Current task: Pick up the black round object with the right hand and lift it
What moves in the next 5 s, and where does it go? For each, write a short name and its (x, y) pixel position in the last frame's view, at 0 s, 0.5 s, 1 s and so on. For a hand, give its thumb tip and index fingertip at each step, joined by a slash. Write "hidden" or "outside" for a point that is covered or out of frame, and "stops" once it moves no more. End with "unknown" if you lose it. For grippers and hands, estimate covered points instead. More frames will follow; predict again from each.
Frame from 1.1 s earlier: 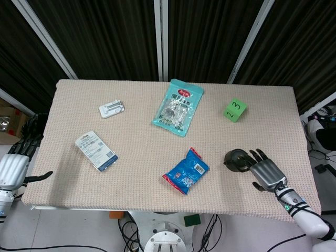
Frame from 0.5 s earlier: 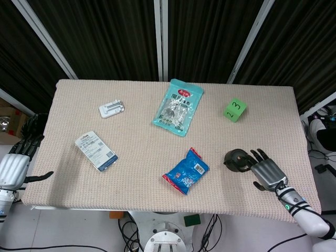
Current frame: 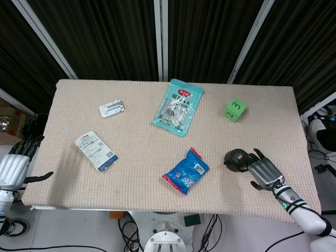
black round teapot: (237, 161) (237, 161) (236, 161) (236, 161) (236, 161) (237, 162) (239, 164) (240, 167) (241, 173) (245, 164) (245, 160)
right robot hand: (251, 182)/(239, 162) (247, 181)/(237, 164) (246, 182)/(237, 166) (247, 184)/(238, 168) (247, 186)/(238, 170) (248, 187)/(240, 172) (247, 185)/(240, 172) (247, 181)/(240, 168) (248, 176)/(240, 166) (251, 168)/(242, 158) (252, 164)/(243, 155)

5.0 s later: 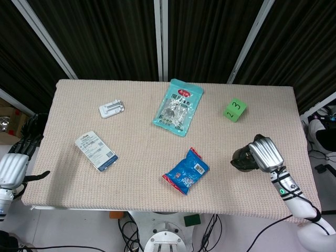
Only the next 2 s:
black round teapot: (245, 160) (244, 159) (243, 156) (241, 149) (241, 144)
right robot hand: (251, 164)/(243, 155) (250, 163)/(242, 154) (249, 161)/(240, 151) (246, 155)/(236, 144) (243, 150)/(232, 141)

